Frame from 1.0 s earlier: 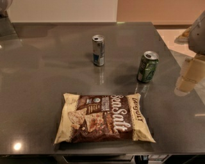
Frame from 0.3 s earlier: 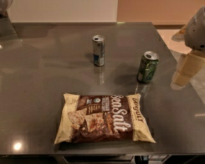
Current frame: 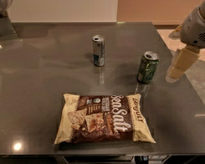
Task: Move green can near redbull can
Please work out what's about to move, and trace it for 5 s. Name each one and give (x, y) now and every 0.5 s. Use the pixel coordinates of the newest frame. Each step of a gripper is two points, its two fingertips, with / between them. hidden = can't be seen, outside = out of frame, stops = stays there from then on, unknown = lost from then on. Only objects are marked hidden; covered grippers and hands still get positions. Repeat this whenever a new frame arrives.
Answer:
green soda can: (148, 67) (148, 67) (148, 67) (148, 67) (147, 67) (146, 66) (141, 61) (129, 57) (120, 56) (116, 57) (114, 58)
robot gripper: (169, 80)/(170, 36) (162, 75)/(165, 37) (154, 73)/(159, 41) (151, 72)/(156, 46) (149, 71)/(153, 52) (146, 69)/(150, 54) (142, 64)/(146, 49) (130, 60)/(134, 46) (120, 58)/(124, 45) (116, 59)/(120, 46) (114, 60)/(118, 46)

